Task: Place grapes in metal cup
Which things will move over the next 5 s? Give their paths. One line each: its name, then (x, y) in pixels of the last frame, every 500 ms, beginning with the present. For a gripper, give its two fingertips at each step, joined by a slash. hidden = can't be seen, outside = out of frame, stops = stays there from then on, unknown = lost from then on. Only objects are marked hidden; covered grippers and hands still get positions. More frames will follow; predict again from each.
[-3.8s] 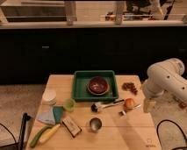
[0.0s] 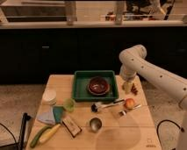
robot's right gripper: (127, 92)/(121, 76) (129, 90)/(124, 74) (130, 88)/(128, 72) (131, 89)/(130, 73) (132, 90)/(133, 74) (132, 90)/(135, 75) (132, 91)/(135, 76) (132, 92)/(136, 78) (132, 91)/(135, 79) (131, 88)/(132, 84) (133, 88)/(133, 87)

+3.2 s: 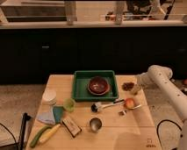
bunch of red grapes: (130, 88) (130, 88) (130, 88) (131, 89) (132, 89) (131, 89) (131, 88) (133, 92) (134, 94) stops
robot's right gripper: (132, 91)/(135, 77) (132, 92)/(136, 78) (131, 90)/(133, 81) (132, 87)/(132, 86) (133, 88)/(133, 87) (133, 89)/(133, 85) (132, 90)/(133, 76) (132, 89)/(133, 73) (131, 88)/(132, 72) (133, 91)/(134, 75) (133, 93)/(138, 79)

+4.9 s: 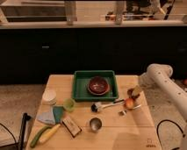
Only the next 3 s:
robot's right gripper: (133, 93)/(138, 78) (132, 94)/(136, 82) (133, 91)/(134, 88) (134, 90)/(134, 89) (134, 90)/(134, 89) (134, 89)/(134, 88) (133, 89)/(133, 88)

